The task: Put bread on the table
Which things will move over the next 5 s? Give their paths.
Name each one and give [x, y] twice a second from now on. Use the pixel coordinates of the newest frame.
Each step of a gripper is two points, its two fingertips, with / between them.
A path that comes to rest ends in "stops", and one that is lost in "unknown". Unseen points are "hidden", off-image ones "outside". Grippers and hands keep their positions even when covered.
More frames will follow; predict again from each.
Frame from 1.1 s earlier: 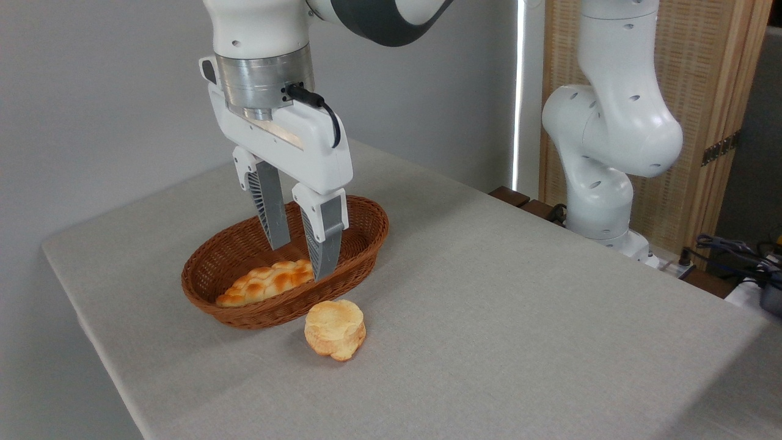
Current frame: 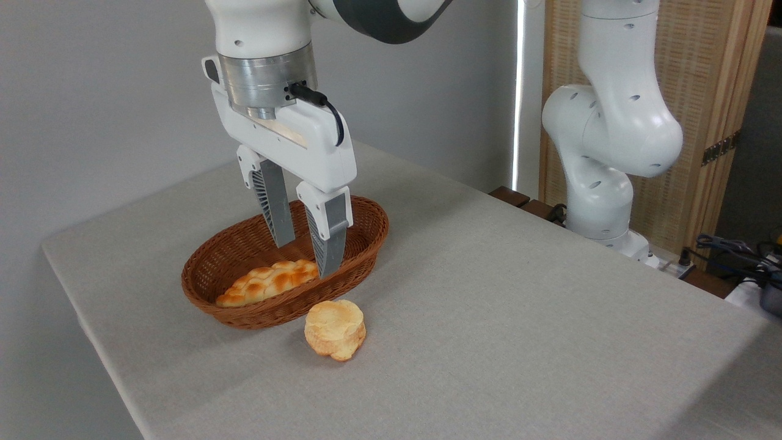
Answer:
long braided bread: [272, 286] [272, 286] [272, 286] [272, 286] [272, 286] [272, 286] [272, 286] [272, 284] [272, 279] [272, 274] [270, 265]
robot gripper: [328, 276]/[285, 244] [310, 272]/[275, 241] [292, 267]/[265, 237] [275, 263]/[255, 233] [280, 281]/[261, 250] [283, 296]/[267, 263] [283, 297]/[267, 265] [282, 292]/[271, 272] [280, 286]/[271, 269] [278, 279]/[270, 263] [275, 268]/[266, 253]

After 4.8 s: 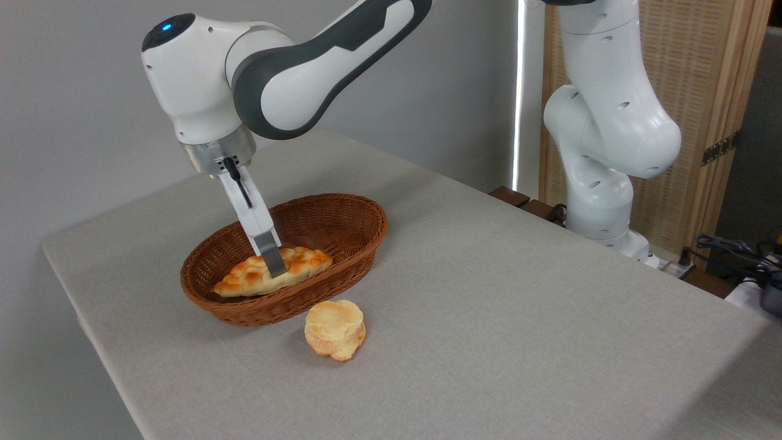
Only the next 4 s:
long braided bread: [272, 271] [265, 255] [280, 238] [332, 262] [360, 288] [367, 303] stops
robot gripper: [277, 275]/[269, 259] [270, 258]/[262, 243] [287, 239]/[277, 225] [344, 261]/[329, 247] [374, 287]/[357, 273] [385, 299]/[352, 274] [372, 295]/[334, 265] [345, 285]/[306, 253] [326, 279]/[288, 246]

